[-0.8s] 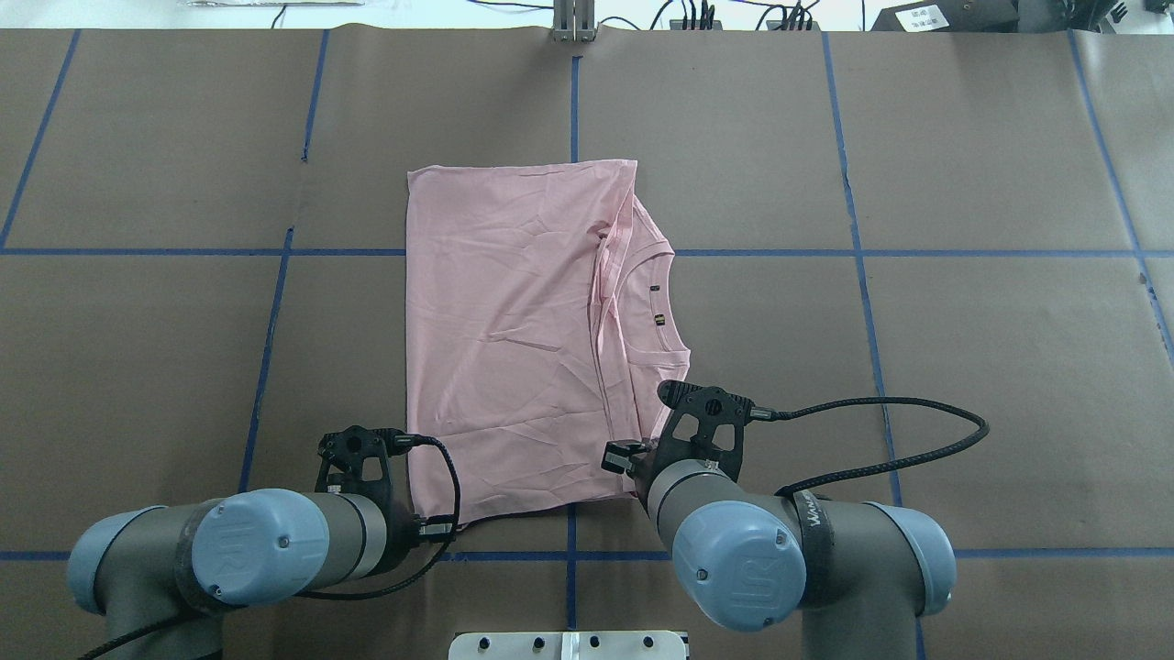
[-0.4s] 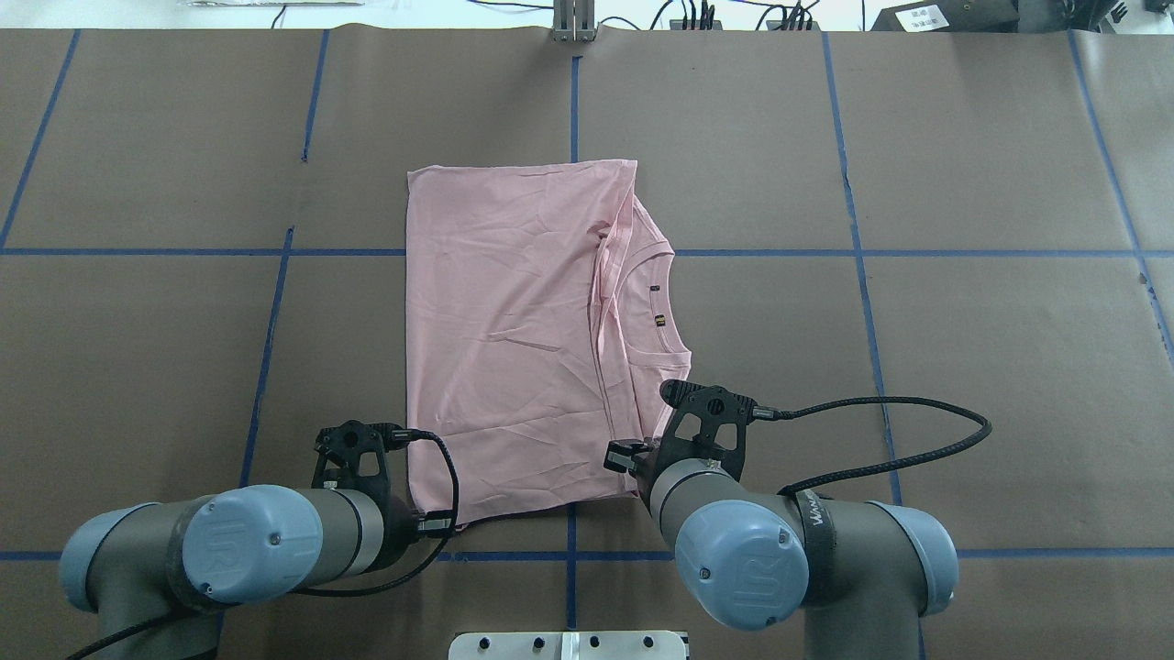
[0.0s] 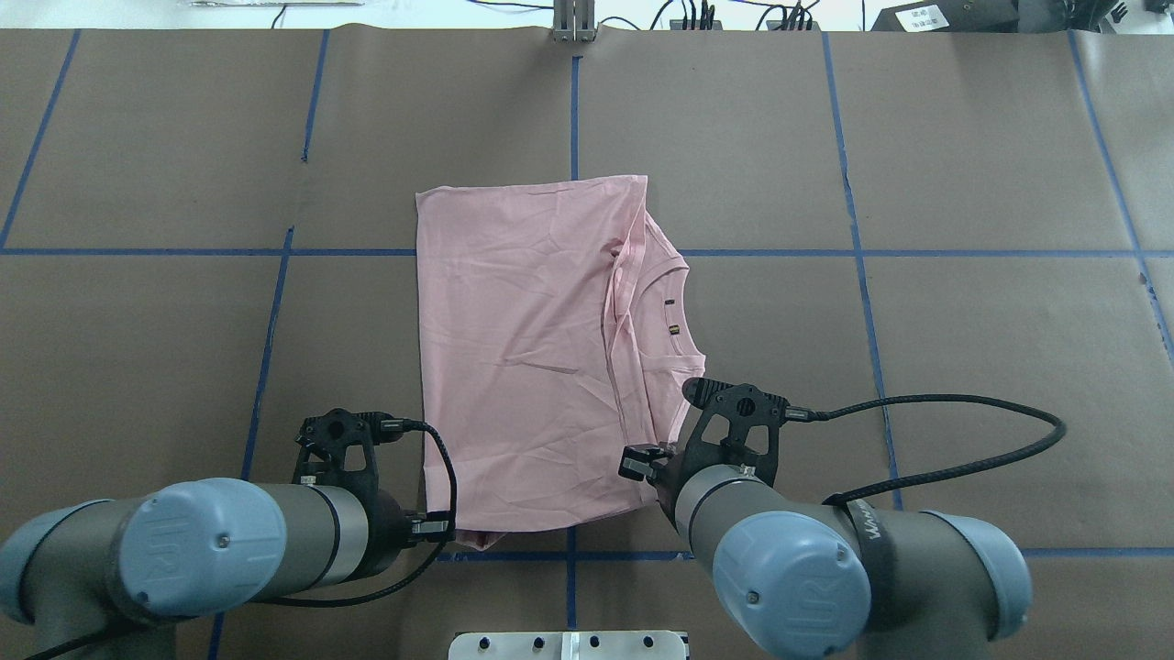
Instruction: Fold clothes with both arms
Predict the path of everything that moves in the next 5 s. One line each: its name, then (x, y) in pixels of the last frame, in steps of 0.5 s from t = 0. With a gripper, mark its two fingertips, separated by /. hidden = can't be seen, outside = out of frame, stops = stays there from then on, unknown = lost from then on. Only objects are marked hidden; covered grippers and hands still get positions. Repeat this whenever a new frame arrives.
pink shirt: (547, 356) (568, 414) (574, 395) (569, 367) (568, 354) (567, 343) stops
robot's left gripper: (433, 524)/(434, 524) (427, 546)/(428, 546) (436, 453)/(437, 453) (442, 349)/(443, 349) (428, 223)/(431, 223) (362, 166)/(417, 176) (309, 161)/(375, 179) (107, 114)/(171, 153) outside outside outside
robot's right gripper: (662, 452)/(664, 453) (688, 487)/(690, 487) (673, 459)/(676, 460) (671, 370)/(673, 370) (643, 249)/(661, 252) (651, 167)/(711, 171) (713, 143)/(780, 143) (953, 137)/(1024, 120) (1163, 188)/outside outside outside

